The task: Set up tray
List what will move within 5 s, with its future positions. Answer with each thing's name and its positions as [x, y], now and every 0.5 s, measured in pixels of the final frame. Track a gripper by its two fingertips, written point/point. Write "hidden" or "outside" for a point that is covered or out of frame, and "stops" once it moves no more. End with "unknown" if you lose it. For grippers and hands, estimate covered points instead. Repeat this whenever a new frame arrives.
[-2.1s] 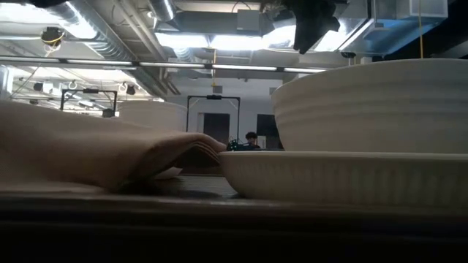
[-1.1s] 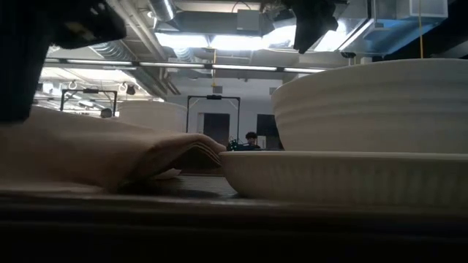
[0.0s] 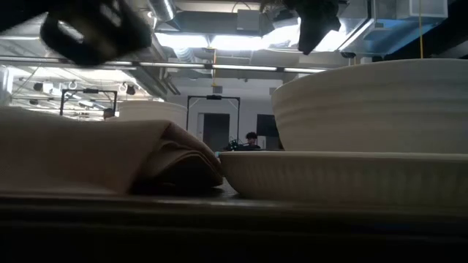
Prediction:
folded beige cloth napkin: [101, 154] [101, 154] [101, 153] [102, 152] [91, 157] [91, 157] [91, 157] [91, 157] [99, 161] [113, 169] [113, 167]
white mug: [149, 136] [149, 136] [156, 138] [164, 140] [165, 141] [165, 141] [165, 141] [165, 141] [172, 141] [186, 140] [189, 140]
white ribbed bowl: [380, 117] [380, 117] [378, 118] [376, 120] [376, 120] [376, 120] [376, 120] [376, 120] [383, 120] [397, 119] [400, 119]
white fluted plate: [350, 177] [350, 177] [349, 176] [348, 175] [348, 175] [348, 175] [348, 175] [348, 175] [355, 175] [368, 176] [371, 177]
robot's left gripper: outside [151, 66]/[151, 66] [139, 160]/[139, 160] [123, 181]/[123, 181] [99, 172]/[99, 172] [107, 142]/[107, 142] [103, 86]/[103, 86] [104, 118]/[83, 99] [92, 164]/[61, 167] [128, 187]/[93, 190] [184, 74]/[173, 42]
robot's right gripper: [301, 52]/[305, 55] [302, 53]/[306, 56] [302, 53]/[306, 56] [299, 53]/[304, 55] [298, 52]/[302, 55] [299, 53]/[303, 55] [300, 53]/[304, 55] [300, 53]/[304, 55] [299, 53]/[303, 55] [300, 62]/[305, 64] [299, 62]/[304, 64]

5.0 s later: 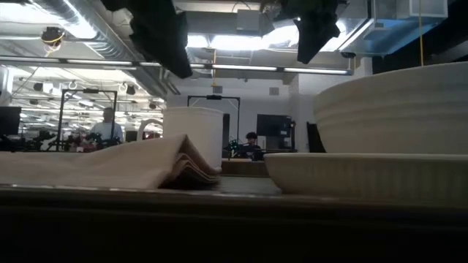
dark brown tray: [237, 216] [237, 216] [237, 218] [237, 219] [237, 219] [236, 217] [234, 214] [234, 206] stops
folded beige cloth napkin: [113, 167] [113, 167] [106, 173] [101, 176] [101, 176] [102, 173] [104, 167] [99, 162] stops
white mug: [189, 140] [189, 140] [185, 139] [183, 139] [183, 139] [184, 140] [186, 141] [178, 142] stops
white ribbed bowl: [400, 119] [400, 119] [404, 117] [406, 116] [406, 116] [400, 117] [391, 118] [365, 121] stops
white fluted plate: [371, 177] [371, 177] [377, 181] [380, 183] [380, 183] [374, 181] [363, 178] [345, 172] stops
robot's left gripper: [184, 74]/[173, 42] [152, 89]/[152, 89] [85, 196]/[85, 196] [77, 187]/[76, 186] [124, 80]/[124, 79] [140, 158]/[140, 158] [131, 185]/[131, 185] [131, 160]/[131, 160] [134, 100]/[134, 100] outside outside
robot's right gripper: [299, 62]/[304, 64] [299, 62]/[303, 64] [298, 62]/[303, 64] [292, 52]/[295, 57] outside outside [313, 29]/[319, 38] [327, 36]/[332, 43] outside/[276, 3] outside/[359, 13] outside

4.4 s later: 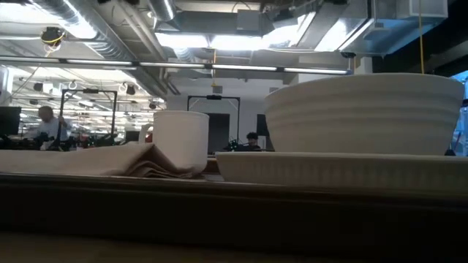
white ribbed bowl: [365, 121] [365, 121] [365, 121] [365, 121] [365, 121] [365, 121] [365, 121] [365, 121] [365, 121] [365, 121] [377, 121]
robot's left gripper: [136, 3]/[136, 3] outside [152, 8]/outside [155, 12]/[155, 1] [156, 15]/[156, 5] [156, 15]/[157, 4] [156, 15]/[157, 5] [158, 16]/[159, 7] [124, 38]/[124, 30] [54, 113]/[54, 113] [25, 177]/[25, 177]
robot's right gripper: outside/[337, 7] outside outside outside outside outside outside outside outside outside outside

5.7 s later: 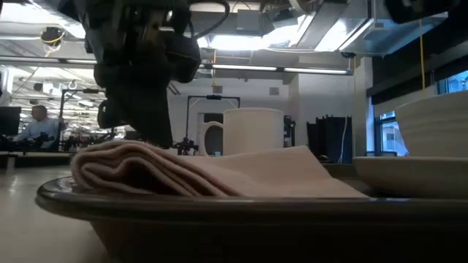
folded beige cloth napkin: [206, 173] [206, 173] [206, 173] [204, 173] [198, 174] stops
gold spoon: hidden hidden hidden [279, 155] [293, 173] [300, 183] stops
robot's left gripper: [166, 147]/[166, 147] [121, 98]/[121, 98] [127, 57]/[127, 57] [119, 56]/[119, 55] [118, 56]/[118, 56] [118, 57]/[118, 57] [101, 71]/[101, 71] [110, 78]/[105, 74] [157, 63]/[157, 54] [174, 93]/[172, 91] [171, 152]/[164, 154]
robot's right gripper: outside [252, 67]/[252, 67] [272, 131]/[272, 131] [270, 157]/[270, 157] [274, 188]/[279, 189] [259, 175]/[284, 181] [280, 111]/[313, 117] outside outside [384, 9]/[387, 20] [368, 30]/[374, 39]

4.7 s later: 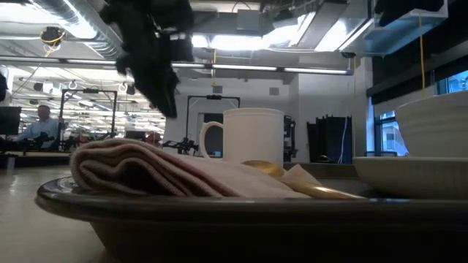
folded beige cloth napkin: [195, 175] [195, 175] [195, 175] [195, 175] [195, 175] [195, 175] [195, 175] [196, 177] [196, 178] [203, 182] [200, 180]
gold fork: hidden hidden hidden hidden hidden hidden [196, 50] [183, 119] [193, 165] [192, 182] [186, 182]
robot's left gripper: [175, 118]/[170, 117] [170, 168]/[162, 171] [166, 176]/[163, 177] [167, 161]/[167, 161] [185, 69]/[185, 69] outside [189, 52]/[188, 52] [197, 144]/[196, 144] [209, 154]/[209, 154] [202, 183]/[197, 184] [215, 172]/[195, 175]
robot's right gripper: [376, 16]/[381, 26] [365, 31]/[371, 40] [364, 31]/[371, 40] [364, 31]/[371, 40] [364, 31]/[371, 40] [365, 31]/[371, 40] [367, 31]/[373, 40] [365, 35]/[371, 44] [365, 52]/[371, 59] stops

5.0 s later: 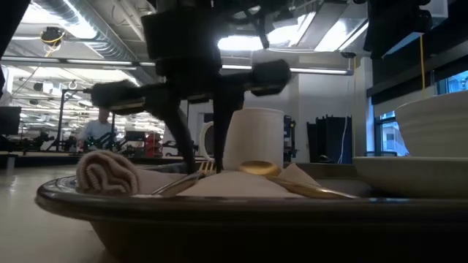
dark brown tray: [271, 215] [271, 215] [271, 215] [271, 215] [286, 214] [290, 213] [290, 213] [290, 213] [291, 213] [297, 212] [300, 211]
folded beige cloth napkin: [200, 180] [200, 180] [200, 180] [202, 181] [219, 180] [223, 180] [223, 180] [222, 180] [219, 179] [222, 177] [224, 176]
white mug: [249, 142] [249, 142] [249, 142] [249, 142] [255, 143] [256, 143] stops
gold spoon: [292, 181] [290, 181] [290, 181] [292, 182] [301, 181] [303, 181] [302, 181] [301, 181] [300, 181] [292, 177] [289, 175]
gold fork: [186, 182] [187, 181] [187, 181] [189, 181] [202, 179] [205, 179] [205, 179] [205, 179] [206, 178] [211, 176] [213, 175]
robot's left gripper: [215, 172]/[195, 175] [251, 122]/[236, 127] [253, 155]/[253, 155] [248, 192]/[248, 193] [259, 191]/[258, 191] [260, 191]/[259, 191] [260, 192]/[260, 192] [260, 192]/[260, 192] [267, 188]/[267, 188] [254, 149]/[253, 149] outside
robot's right gripper: [367, 52]/[373, 60] [368, 52]/[374, 60] [366, 50]/[372, 58] outside/[366, 9] [408, 24]/[385, 50] [347, 75]/[330, 99] [370, 184]/[345, 187] [372, 232]/[345, 227] [442, 217]/[393, 225] [408, 109]/[375, 143] [396, 29]/[386, 65]

